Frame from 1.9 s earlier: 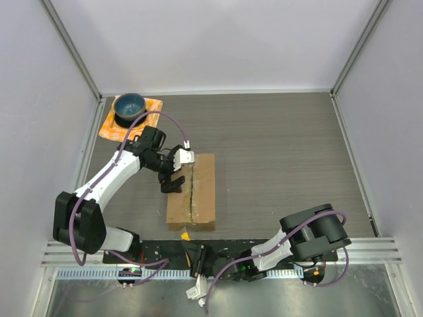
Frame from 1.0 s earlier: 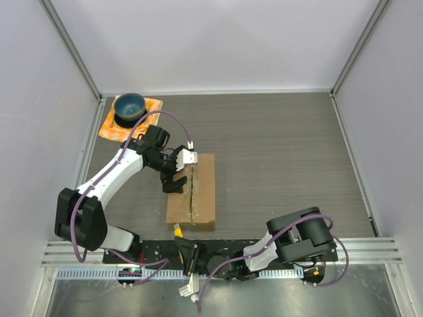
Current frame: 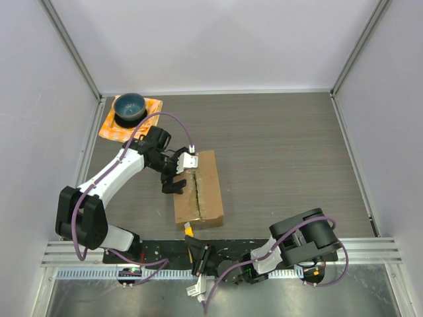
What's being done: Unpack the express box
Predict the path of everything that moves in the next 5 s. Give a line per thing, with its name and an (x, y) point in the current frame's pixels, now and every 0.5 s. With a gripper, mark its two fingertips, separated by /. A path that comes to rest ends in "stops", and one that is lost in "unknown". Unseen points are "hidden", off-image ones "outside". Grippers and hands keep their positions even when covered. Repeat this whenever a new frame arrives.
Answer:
brown cardboard box: (198, 190) (198, 190) (194, 189) (193, 188) (193, 188) (193, 187) (192, 186) (193, 184) (192, 184) (180, 182) (175, 181)
yellow utility knife: (190, 243) (191, 242) (191, 241) (190, 241) (188, 240) (190, 239) (193, 237) (196, 232) (196, 242) (194, 244) (191, 236)
robot's left gripper: (184, 172)/(183, 193) (184, 172)/(182, 194) (182, 178)/(178, 200) (183, 189)/(180, 212) (184, 203)/(182, 225) (184, 203)/(181, 227) (185, 201)/(181, 224) (187, 199)/(183, 222) (186, 201)/(182, 221) (175, 198)/(170, 217) (164, 190)/(166, 215)
robot's right gripper: (186, 237)/(185, 237) (189, 236)/(187, 236) (188, 236)/(186, 235) (186, 234)/(184, 233) (184, 233)/(183, 232) (186, 232)/(185, 231) (190, 230)/(189, 229) (193, 224)/(193, 223) (193, 236)/(192, 235) (190, 238)/(190, 237) (188, 229)/(187, 227)

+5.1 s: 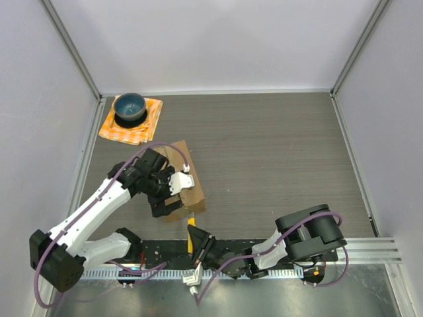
brown cardboard box: (175, 181) (175, 181) (177, 182) (179, 182) (179, 180) (182, 186) (186, 195) (186, 195) (187, 192) (188, 188) (188, 186)
yellow utility knife: (190, 234) (190, 238) (188, 242) (185, 243) (182, 241) (182, 241) (183, 246) (184, 259) (183, 257) (179, 248) (175, 243)
robot's left gripper: (165, 190)/(169, 213) (167, 191)/(169, 215) (170, 202)/(161, 226) (149, 156)/(161, 175) (162, 139)/(176, 149) (190, 154)/(195, 166) (186, 147)/(192, 161) (166, 187)/(171, 206) (168, 183)/(173, 202) (170, 178)/(175, 197) (171, 175)/(176, 195)
robot's right gripper: (188, 228)/(187, 227) (187, 231)/(186, 230) (184, 237)/(184, 236) (181, 238)/(181, 236) (179, 236)/(178, 234) (179, 235)/(179, 233) (178, 238)/(178, 236) (178, 253)/(178, 250) (180, 247)/(178, 245) (176, 242)/(174, 241) (172, 238)/(170, 237)

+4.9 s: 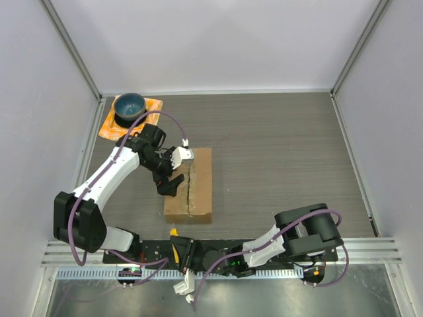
yellow utility knife: (175, 244) (176, 239) (178, 237) (180, 236) (181, 235) (183, 233) (185, 232) (189, 230) (198, 219) (219, 170) hidden
robot's right gripper: (172, 239)/(170, 238) (171, 234)/(169, 233) (176, 232)/(174, 231) (177, 230)/(175, 229) (178, 230)/(176, 228) (180, 228)/(179, 227) (182, 225)/(181, 224) (186, 224)/(185, 223) (193, 219)/(192, 218) (213, 168)/(214, 166) (284, 120)/(288, 121)

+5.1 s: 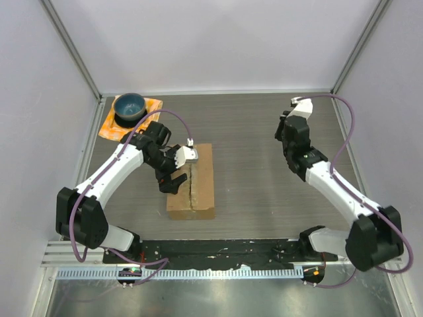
robot's left gripper: (174, 173)/(178, 193) (176, 175)/(180, 195) (181, 172)/(187, 192) (184, 164)/(192, 183) (174, 150)/(185, 167) (159, 173)/(165, 190) (161, 186)/(164, 204) (162, 186)/(164, 205) (164, 189)/(166, 208) (169, 191)/(172, 210) (168, 194)/(172, 212)
robot's right gripper: (280, 124)/(284, 125) (254, 157)/(265, 160) (245, 155)/(267, 153) (227, 181)/(235, 179) (209, 187)/(222, 181) (186, 178)/(199, 174) (179, 185)/(193, 183) (179, 187)/(193, 186) (184, 187)/(188, 187) (182, 187)/(184, 188) (181, 189)/(182, 189)

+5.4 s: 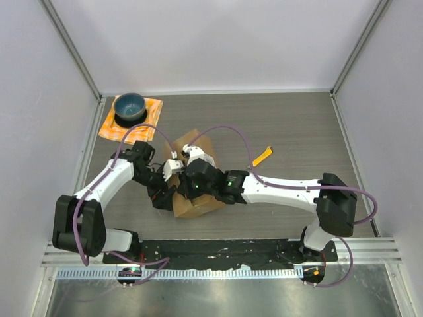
brown cardboard box: (195, 176) (196, 175) (196, 175) (197, 174) (198, 173) (198, 173) (199, 172) (200, 172) stops
robot's left gripper: (168, 192)/(173, 209) (161, 158)/(170, 174) (170, 140)/(181, 154) (167, 157)/(174, 175) (166, 174)/(172, 191) (173, 183)/(178, 199) (176, 186)/(181, 201) (174, 186)/(179, 202) (195, 187)/(195, 209) (203, 186)/(201, 208) (206, 188)/(204, 210)
robot's right gripper: (178, 192)/(179, 192) (191, 198)/(191, 198) (177, 199)/(177, 199) (183, 200)/(183, 200) (195, 199)/(195, 199) (193, 206)/(195, 202) (184, 204)/(195, 192) (203, 198)/(224, 183) (213, 191)/(231, 181) stops

